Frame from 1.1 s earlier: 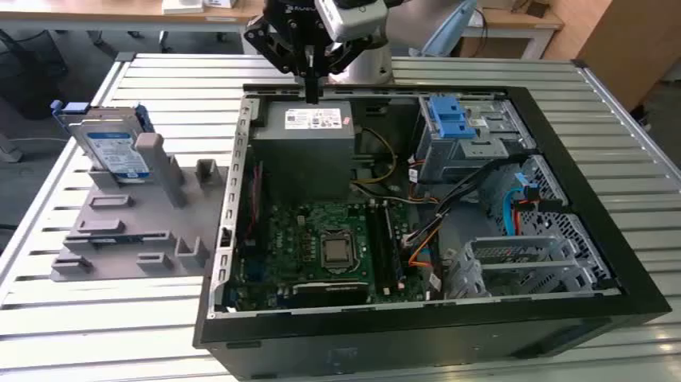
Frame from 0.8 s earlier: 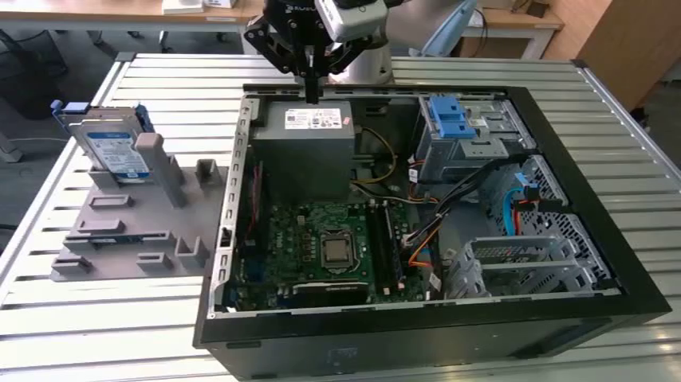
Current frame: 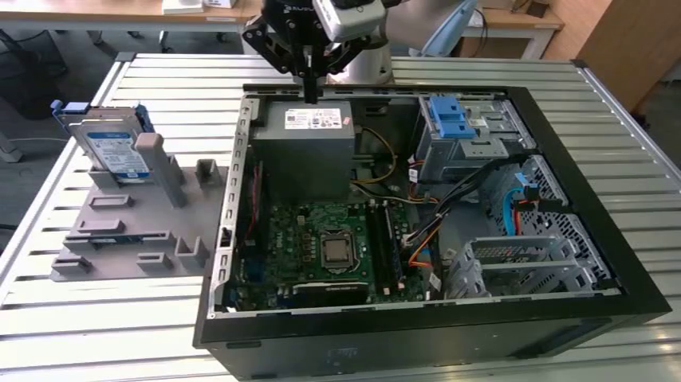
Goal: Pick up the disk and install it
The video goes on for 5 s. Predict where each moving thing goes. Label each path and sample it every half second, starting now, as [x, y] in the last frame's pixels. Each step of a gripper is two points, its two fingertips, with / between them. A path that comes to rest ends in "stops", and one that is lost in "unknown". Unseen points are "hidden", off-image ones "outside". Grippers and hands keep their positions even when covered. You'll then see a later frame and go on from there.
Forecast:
gripper: [313, 102]/[312, 102] [312, 102]/[312, 102] [310, 102]/[310, 102] [308, 103]/[307, 103] [306, 103]/[306, 103] [305, 103]/[305, 103] [304, 103]/[303, 103] [303, 103]/[302, 103] stops

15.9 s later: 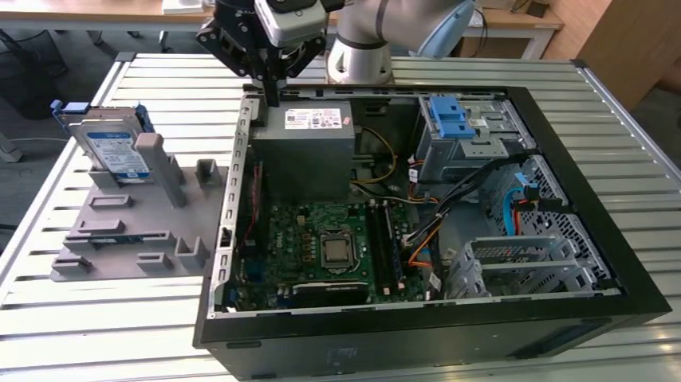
gripper: [276, 105]/[275, 105] [275, 105]/[274, 105] [274, 105]/[273, 105] [273, 105]/[272, 105] [271, 105]/[271, 105] [270, 105]/[269, 105] [269, 105]/[269, 105] [268, 105]/[267, 105] [266, 106]/[266, 106] stops

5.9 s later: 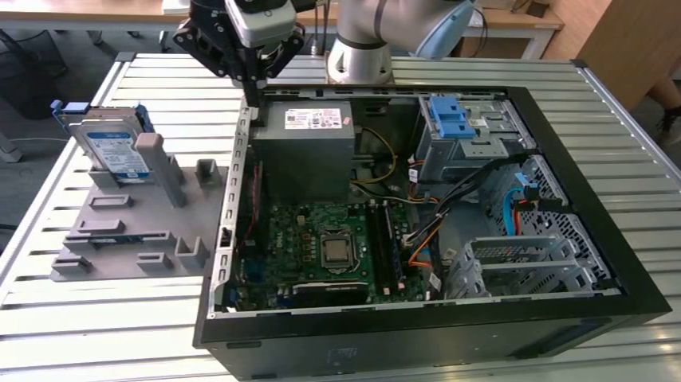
gripper: [258, 106]/[257, 106] [256, 106]/[255, 106] [254, 106]/[253, 106] [251, 106]/[251, 106] [249, 106]/[249, 106] [247, 106]/[247, 106] [245, 106]/[245, 106] [243, 106]/[243, 106] [241, 106]/[241, 106] stops

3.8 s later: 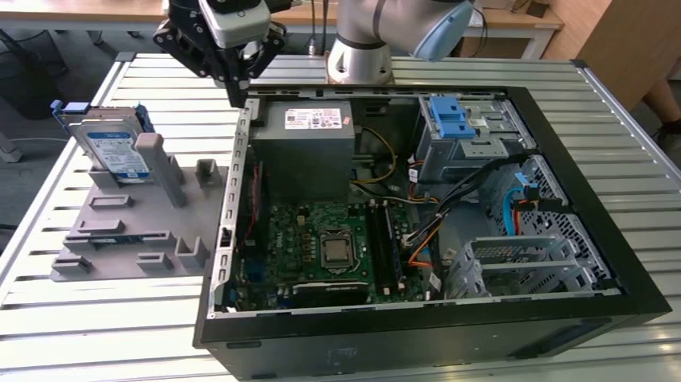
gripper: [242, 106]/[241, 106] [240, 106]/[239, 106] [238, 107]/[237, 107] [236, 107]/[235, 107] [233, 107]/[232, 107] [229, 106]/[228, 106] [228, 106]/[228, 106] [227, 107]/[227, 107] [224, 107]/[224, 107] [221, 106]/[220, 106] [214, 106]/[214, 106]

